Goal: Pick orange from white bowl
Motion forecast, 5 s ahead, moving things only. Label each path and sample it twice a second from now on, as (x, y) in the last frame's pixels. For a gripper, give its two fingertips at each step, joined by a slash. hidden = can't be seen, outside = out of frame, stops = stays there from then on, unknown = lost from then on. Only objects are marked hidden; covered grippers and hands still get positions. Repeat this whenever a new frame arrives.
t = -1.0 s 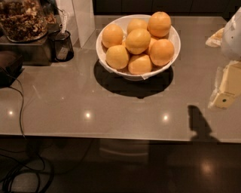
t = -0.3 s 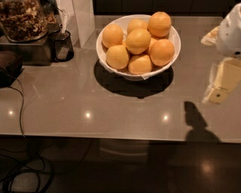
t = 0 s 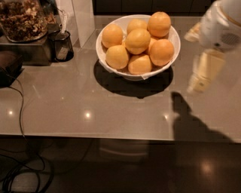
robot gripper: (191, 92)/(186, 37) (164, 71)/(159, 23) (157, 66)/(153, 19) (157, 65)/(153, 20) (153, 62)/(150, 22) (147, 60)/(144, 24) (142, 57)/(138, 25) (139, 56)/(138, 27) (136, 55)/(138, 29) stops

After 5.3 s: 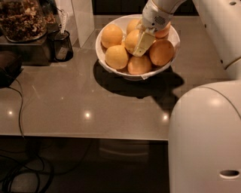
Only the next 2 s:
yellowish orange: (137, 41) (136, 41) (135, 40) (138, 36) (151, 26)
robot gripper: (136, 55)/(137, 30) (135, 54)/(137, 29) (134, 54)/(136, 29) (137, 51)/(139, 25) (148, 43)/(150, 15)

